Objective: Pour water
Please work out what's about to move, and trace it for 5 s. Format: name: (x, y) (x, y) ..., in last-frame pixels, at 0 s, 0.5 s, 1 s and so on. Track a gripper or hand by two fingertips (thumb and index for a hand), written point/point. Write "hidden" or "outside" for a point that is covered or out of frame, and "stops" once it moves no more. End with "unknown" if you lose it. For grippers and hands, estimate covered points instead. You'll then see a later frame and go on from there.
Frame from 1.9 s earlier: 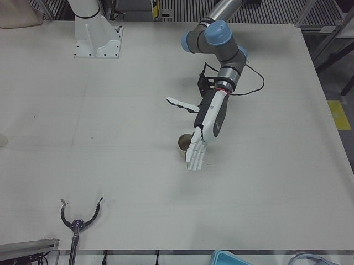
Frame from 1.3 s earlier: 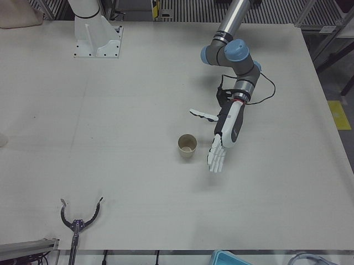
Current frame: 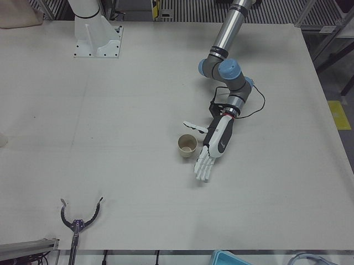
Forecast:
beige cup: (188, 146) (188, 146) (188, 146) (186, 145) (183, 144) (182, 143) (183, 142) (185, 141) (178, 137) (166, 129) (170, 127)
five-fingered robot hand: (184, 123)/(195, 172) (183, 125)/(193, 174) (183, 126)/(191, 174) (181, 126)/(186, 172) (177, 126)/(180, 171) (176, 127)/(177, 167) (180, 129)/(178, 161) (183, 130)/(179, 155) (179, 128)/(172, 148) (167, 121)/(158, 141) (172, 117)/(163, 138)

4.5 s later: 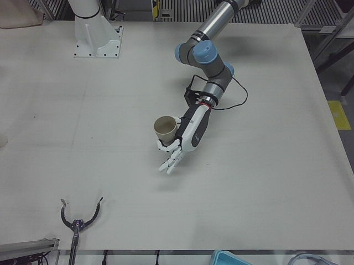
beige cup: (165, 129) (170, 127) (171, 124) (172, 122) (173, 122) (176, 122) stops
five-fingered robot hand: (167, 121)/(158, 141) (172, 118)/(163, 139) (173, 115)/(164, 136) (174, 113)/(164, 134) (175, 113)/(166, 134) (177, 113)/(169, 133) stops

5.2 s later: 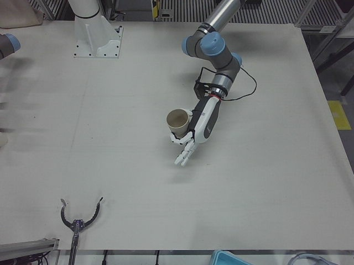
beige cup: (178, 122) (178, 122) (177, 122) (133, 115) (71, 105) (50, 97) (38, 92) (41, 96) (43, 100) (107, 122) (177, 145)
five-fingered robot hand: (180, 113)/(171, 134) (179, 113)/(170, 134) (179, 114)/(169, 134) (135, 107)/(124, 128) (75, 97)/(61, 119) (54, 89)/(39, 110) (44, 84)/(28, 105) (46, 88)/(31, 108) (49, 92)/(33, 112) (108, 111)/(98, 134) (172, 132)/(169, 158)
reacher claw gripper: (61, 199)/(102, 197) (61, 199)/(102, 197) (61, 199)/(102, 197) (61, 199)/(102, 197) (61, 199)/(102, 197) (61, 199)/(102, 197) (61, 198)/(102, 197) (62, 198)/(103, 196) (62, 197)/(103, 196) (77, 195)/(99, 194) (91, 193)/(97, 194)

